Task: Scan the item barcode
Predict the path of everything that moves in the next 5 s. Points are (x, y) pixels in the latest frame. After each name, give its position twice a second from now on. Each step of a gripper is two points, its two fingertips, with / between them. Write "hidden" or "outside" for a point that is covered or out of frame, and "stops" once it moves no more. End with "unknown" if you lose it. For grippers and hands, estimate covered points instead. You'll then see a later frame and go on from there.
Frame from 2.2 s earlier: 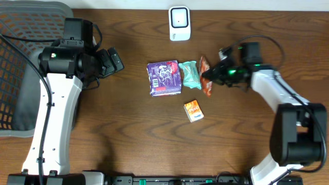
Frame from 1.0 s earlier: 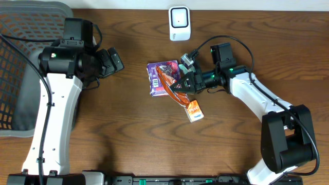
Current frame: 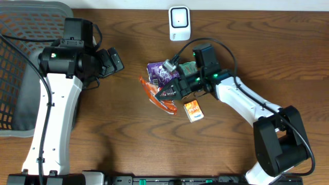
red-orange candy bar: (157, 96) (155, 98) (155, 97) (172, 61) (179, 37) (180, 20) (218, 27) (298, 60) (314, 66) stops
robot's right gripper: (156, 98)/(156, 98) (153, 101)/(153, 101) (153, 100)/(153, 100) (167, 60)/(167, 60) (188, 12)/(188, 12) (180, 5)/(180, 5) (234, 17)/(234, 17) (306, 40)/(326, 54) (254, 41)/(265, 56) (190, 69)/(203, 71) (201, 69)/(206, 69)

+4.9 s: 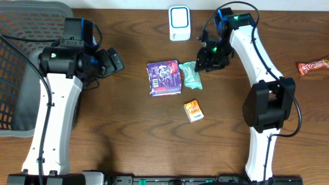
teal wipes packet: (191, 75) (191, 75) (183, 80) (183, 80) (190, 85) (193, 88) stops
robot's right gripper: (196, 70)/(205, 71) (197, 71)/(197, 71) (196, 73)/(196, 73) (187, 68)/(187, 68) (191, 80)/(191, 80) (199, 76)/(199, 76) (193, 91)/(193, 91) (200, 75)/(200, 75) (193, 94)/(193, 94) (207, 66)/(218, 66) (198, 84)/(207, 85)

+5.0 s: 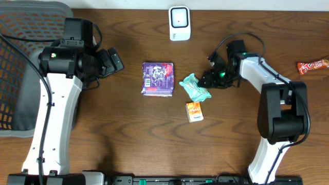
teal wipes packet: (195, 87) (190, 90) (206, 72) (214, 61) (195, 53) (180, 25) (210, 32) (250, 48) (291, 65) (298, 69) (298, 69)
robot's right gripper: (198, 84)/(207, 85) (193, 91)/(193, 91) (209, 73)/(209, 73) (222, 75)/(223, 74) (197, 55)/(197, 55) (182, 21)/(182, 21) (180, 12)/(180, 12) (205, 20)/(205, 20) (301, 49)/(307, 54) (288, 55)/(306, 69) (225, 62)/(237, 70)

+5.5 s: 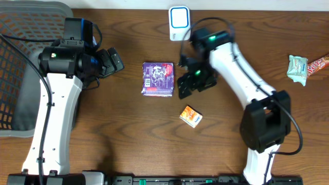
small orange tissue pack: (191, 117) (191, 117) (191, 117) (191, 116) (186, 106) (191, 101) (194, 102) (194, 102) (194, 101) (189, 102) (181, 105)
robot's right gripper: (181, 98)/(198, 91) (178, 104)/(192, 96) (186, 122)/(197, 114) (188, 122)/(194, 118) (185, 110)/(185, 110) (192, 100)/(193, 100) (216, 97)/(219, 99) (199, 102)/(204, 102) (205, 101)/(212, 99) (212, 93)/(219, 92) (183, 101)/(188, 100)

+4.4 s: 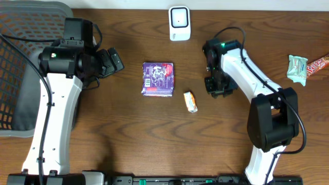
small orange tissue pack: (191, 102) (181, 105) (181, 105) (181, 105) (181, 105) (180, 102) (186, 99) (201, 103) (207, 103) (206, 103) (192, 114)
robot's right gripper: (216, 97)/(222, 95) (185, 97)/(190, 95) (174, 106)/(181, 103) (174, 105)/(188, 99) (173, 109)/(184, 104) (180, 105)/(180, 105) (185, 96)/(185, 96) (212, 101)/(215, 104) (217, 93)/(224, 95) (207, 104)/(207, 104) (193, 112)/(193, 112)

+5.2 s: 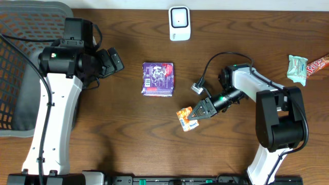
small orange tissue pack: (187, 119) (194, 95) (191, 27) hidden hidden hidden hidden hidden hidden (325, 77) (325, 77)
robot's right gripper: (190, 118)/(190, 118) (197, 91)/(197, 91) (197, 34)/(197, 34) (188, 16)/(188, 16) (188, 18)/(188, 18) (253, 18)/(253, 18) (321, 52)/(321, 52) (303, 55)/(322, 62) (237, 39)/(247, 45) (165, 68)/(183, 68) (161, 79)/(168, 79)

